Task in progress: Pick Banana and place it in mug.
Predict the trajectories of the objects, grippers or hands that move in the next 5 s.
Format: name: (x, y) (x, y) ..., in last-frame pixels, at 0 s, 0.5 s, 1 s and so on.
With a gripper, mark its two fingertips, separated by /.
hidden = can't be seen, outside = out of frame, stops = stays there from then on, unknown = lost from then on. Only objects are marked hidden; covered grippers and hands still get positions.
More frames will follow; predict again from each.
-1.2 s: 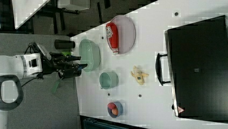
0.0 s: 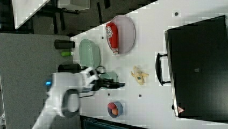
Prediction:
peeled toy banana: (139, 76) (139, 76) (139, 75) (133, 78) (125, 83) (117, 86) (106, 87) (96, 88) (94, 87) (101, 84) (108, 81)
robot gripper: (125, 84)/(114, 80) (139, 77)/(133, 74) (143, 70)/(139, 69) (136, 73)/(133, 72) (126, 78)/(124, 77) (117, 82)/(114, 81) (106, 84)/(104, 83) (96, 85)/(94, 84) (93, 84)/(91, 83) (98, 80)/(95, 80) (101, 77)/(97, 77)

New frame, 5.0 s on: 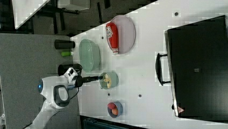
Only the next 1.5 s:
robot gripper: (103, 77)/(99, 77) (86, 78)/(79, 73) (84, 82)/(75, 73) (93, 87)/(84, 75)

